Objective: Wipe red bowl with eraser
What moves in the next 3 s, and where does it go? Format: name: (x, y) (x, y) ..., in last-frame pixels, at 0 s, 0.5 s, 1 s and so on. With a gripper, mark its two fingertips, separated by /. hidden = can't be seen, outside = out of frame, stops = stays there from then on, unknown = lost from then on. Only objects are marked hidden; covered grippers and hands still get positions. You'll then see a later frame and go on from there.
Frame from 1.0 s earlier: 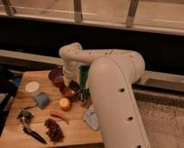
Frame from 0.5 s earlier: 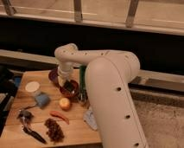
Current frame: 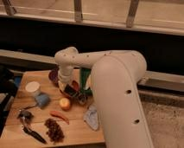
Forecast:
black eraser: (71, 91) (76, 88) (71, 88) (71, 90) (72, 90) (70, 90) (68, 89)
robot's right gripper: (67, 87)/(68, 87) (74, 84)/(75, 84) (68, 82)/(69, 81) (67, 86)/(67, 86) (72, 84)/(73, 84) (64, 83)/(65, 82) (67, 86)/(68, 85)

